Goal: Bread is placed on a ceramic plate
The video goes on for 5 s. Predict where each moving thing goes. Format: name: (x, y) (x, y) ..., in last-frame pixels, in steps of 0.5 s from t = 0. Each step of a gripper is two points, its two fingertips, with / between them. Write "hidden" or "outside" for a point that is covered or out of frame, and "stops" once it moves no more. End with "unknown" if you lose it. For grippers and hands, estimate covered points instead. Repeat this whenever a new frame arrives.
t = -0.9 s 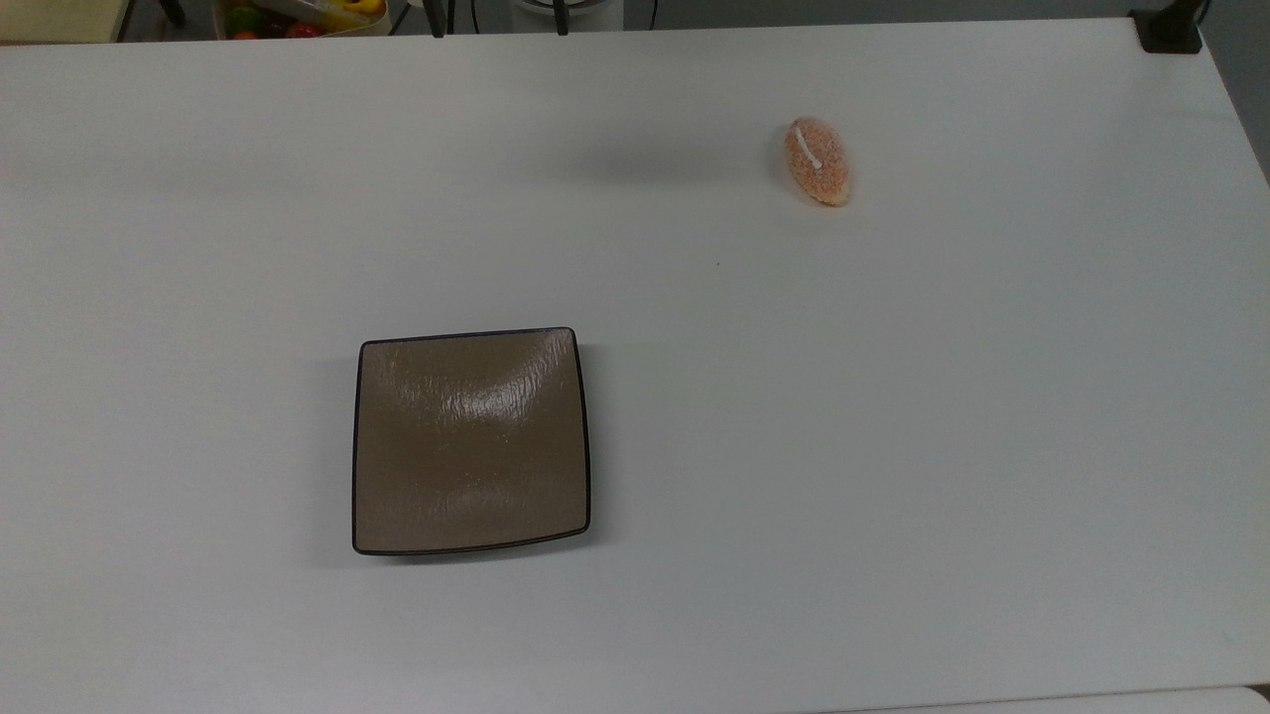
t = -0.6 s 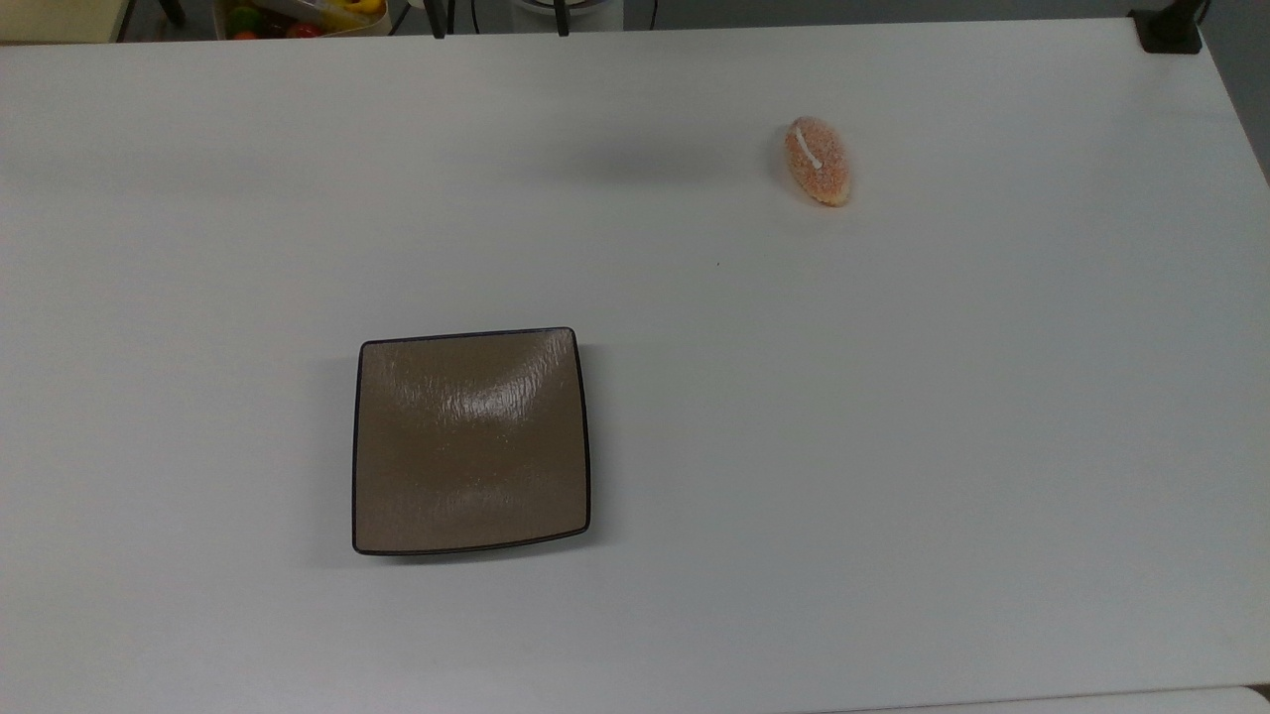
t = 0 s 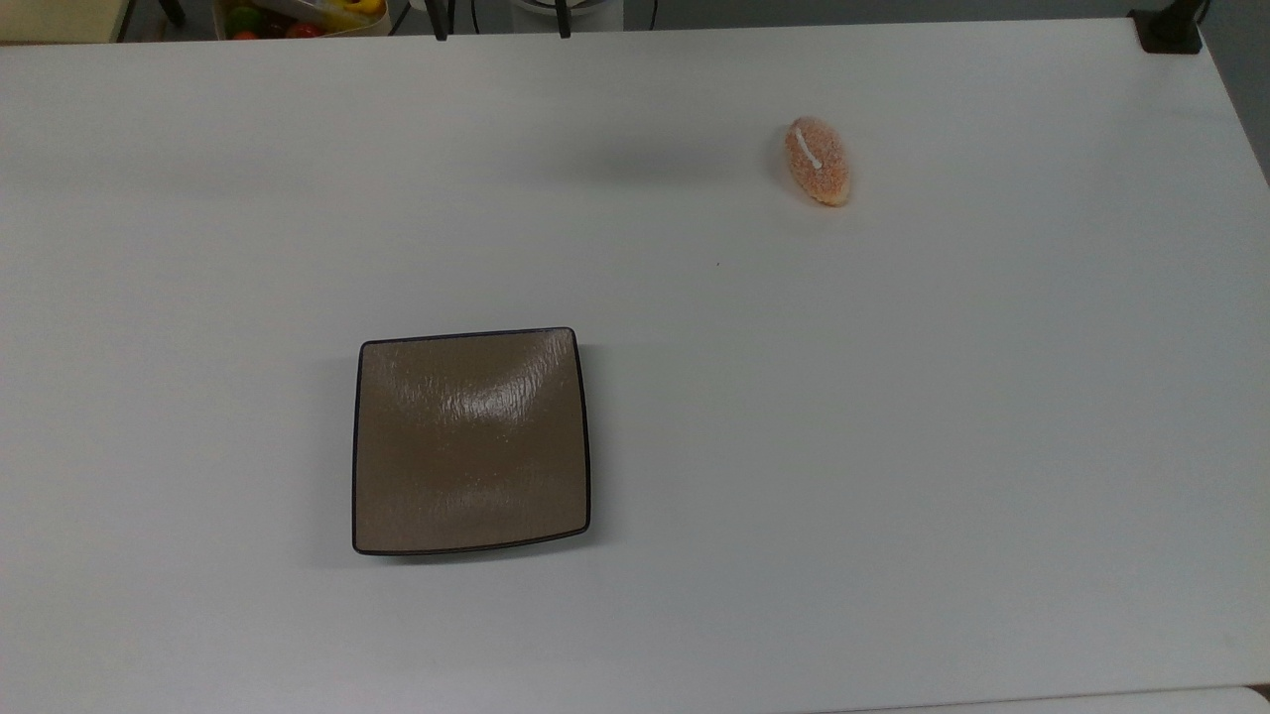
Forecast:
oval bread roll: (818, 161) (818, 161) (818, 161) (818, 161) (818, 161) (818, 161) (818, 161) (818, 161) (822, 161) (823, 155) (793, 105)
gripper: (448, 37)/(560, 34) (517, 53)/(624, 43) (633, 8)/outside (747, 9)/outside (770, 72)/(844, 32) (781, 122)/(854, 92) (798, 159)/(868, 131) (795, 166)/(862, 138) (798, 170)/(845, 150) (813, 164)/(827, 158) (772, 106)/(790, 101)

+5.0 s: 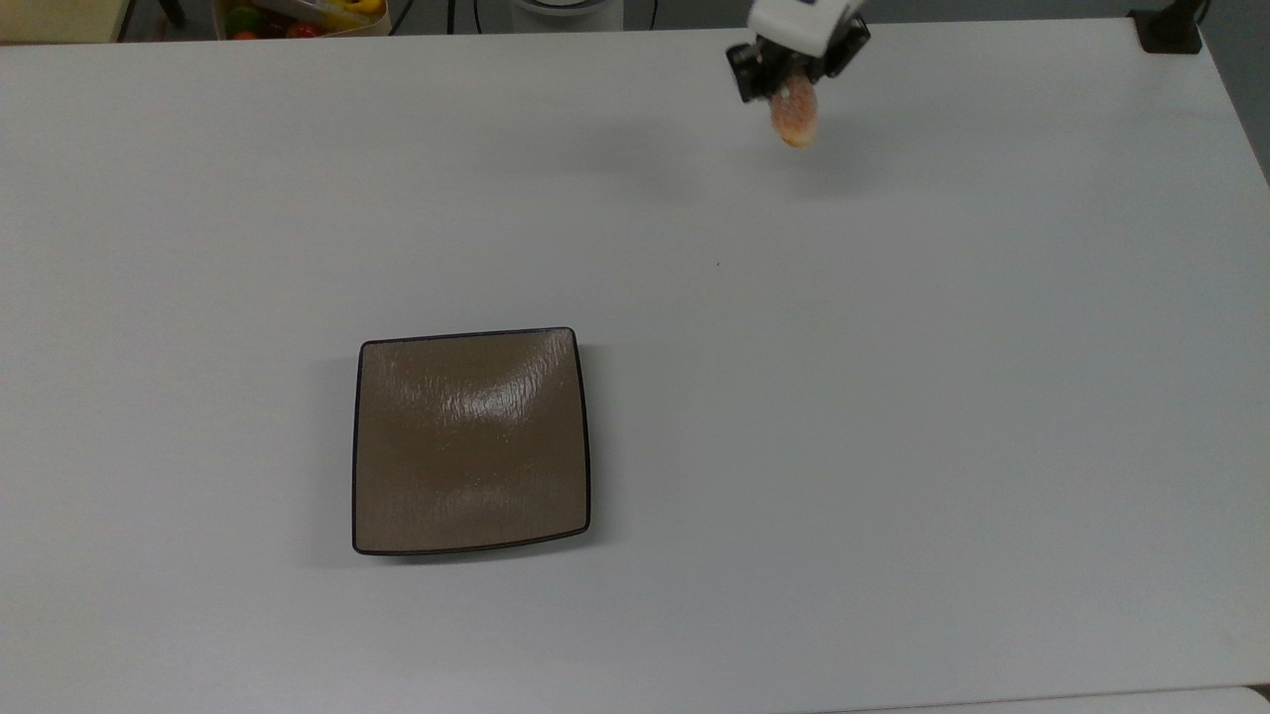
oval bread roll: (792, 103) (662, 68) (569, 114) (481, 253) (446, 380) (462, 427) (468, 453) stops
gripper: (769, 103)/(787, 98) (646, 68)/(665, 63) (561, 123)/(582, 119) (469, 273)/(491, 272) (446, 402)/(467, 402) (457, 439)/(481, 439) (424, 434)/(517, 431) (414, 396)/(519, 395) (401, 192)/(511, 205) outside/(528, 10) outside

